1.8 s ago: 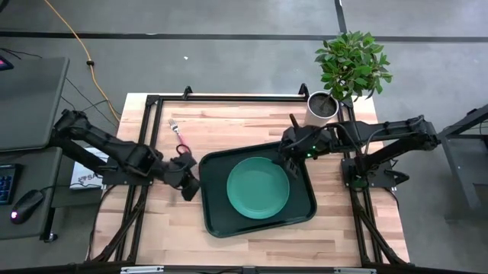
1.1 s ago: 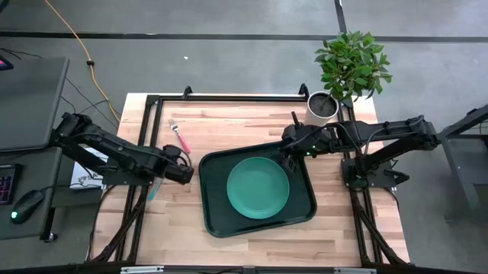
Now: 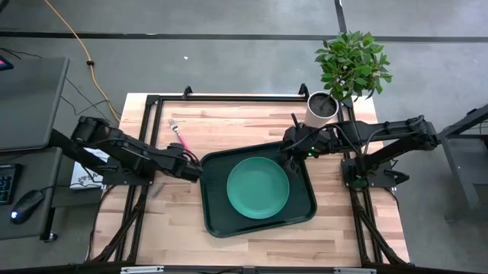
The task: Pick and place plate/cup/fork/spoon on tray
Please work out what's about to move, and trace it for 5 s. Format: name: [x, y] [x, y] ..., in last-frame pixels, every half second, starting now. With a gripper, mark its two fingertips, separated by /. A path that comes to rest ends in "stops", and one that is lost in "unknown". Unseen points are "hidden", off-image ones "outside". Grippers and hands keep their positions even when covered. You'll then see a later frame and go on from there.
spoon with teal handle: [165, 178] hidden [233, 150] [242, 155] [242, 154] [266, 139] [263, 135] [264, 136] [264, 137] [261, 137] [251, 143]
robot's left gripper: [178, 162]/[178, 162] [208, 157]/[209, 157] [236, 135]/[236, 135] [243, 139]/[243, 139] [243, 134]/[243, 134] [225, 124]/[228, 127] [242, 127]/[246, 126] [243, 135]/[248, 134] [244, 142]/[250, 140] [246, 142]/[247, 142] [229, 135]/[229, 135]
robot's right gripper: [275, 157]/[279, 147] [271, 165]/[273, 155] [247, 169]/[248, 160] [240, 172]/[241, 166] [240, 170]/[240, 170] [268, 150]/[268, 150] [270, 135]/[270, 135] [274, 134]/[274, 134] [273, 133]/[273, 133] [273, 133]/[273, 133] [278, 147]/[280, 137]

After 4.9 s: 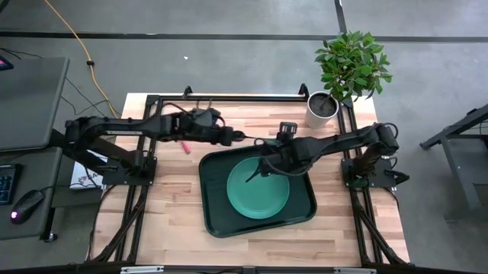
spoon with teal handle: [254, 138] [241, 166] [228, 194] [226, 203] stops
robot's left gripper: [237, 135]/[237, 135] [191, 175]/[191, 175] [207, 189]/[207, 189] [218, 184]/[218, 185] [221, 179]/[221, 182] [215, 169]/[217, 175] [183, 138]/[191, 138] [176, 138]/[183, 135] [180, 138]/[186, 135] [185, 136]/[185, 136] [188, 128]/[188, 128]
robot's right gripper: [276, 145]/[278, 137] [293, 157]/[298, 148] [290, 161]/[294, 154] stops

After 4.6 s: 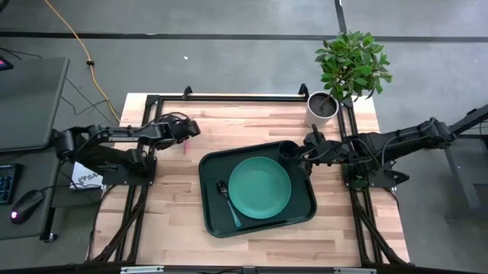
fork with pink handle: [185, 135] [186, 136] [187, 136] [188, 136] [199, 139] [207, 175] [213, 201] [210, 203] [213, 199] [214, 202] [217, 204]
robot's left gripper: [185, 133]/[185, 133] [189, 129]/[190, 128] [185, 130]/[193, 130] [190, 136]/[191, 136] [200, 133]/[201, 133] [207, 172]/[207, 172] [216, 202]/[216, 202] [219, 208]/[219, 208] [215, 199]/[215, 199] [215, 201]/[215, 201] [215, 202]/[219, 202]

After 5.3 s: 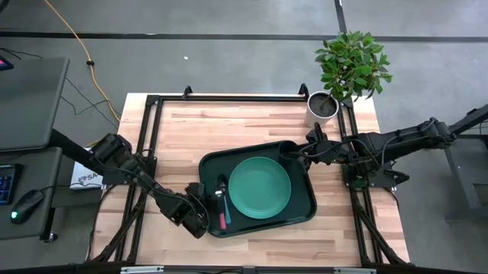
robot's left gripper: [214, 199]/[219, 199] [214, 187]/[215, 193] [219, 149]/[215, 155] [199, 151]/[199, 152] [189, 159]/[189, 159] [188, 164]/[188, 164] stops
robot's right gripper: [289, 153]/[294, 148] [284, 154]/[288, 147] [280, 155]/[282, 148] [283, 153]/[284, 152] [286, 158]/[286, 158] [286, 155]/[286, 155] [293, 158]/[293, 158] [308, 157]/[308, 157] [305, 158]/[305, 158] stops

